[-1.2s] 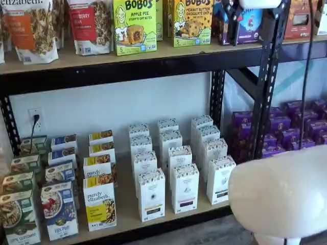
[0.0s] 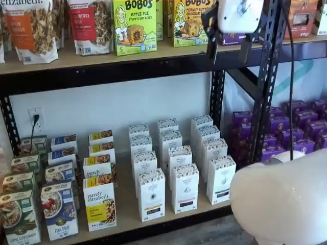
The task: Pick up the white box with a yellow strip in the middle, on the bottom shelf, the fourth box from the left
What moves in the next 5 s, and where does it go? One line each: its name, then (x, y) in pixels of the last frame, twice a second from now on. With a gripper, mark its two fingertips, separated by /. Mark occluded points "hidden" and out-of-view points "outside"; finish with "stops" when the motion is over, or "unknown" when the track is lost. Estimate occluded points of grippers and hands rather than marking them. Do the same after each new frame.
gripper: (211, 60)/(241, 60) (197, 94)/(225, 91) (186, 116)/(213, 113) (177, 138)/(203, 134) (170, 158)/(194, 153) (162, 172)/(184, 166) (157, 180)/(179, 174) (154, 183)/(175, 177) (152, 184)/(173, 179) (149, 183)/(169, 178) (147, 180)/(166, 175)

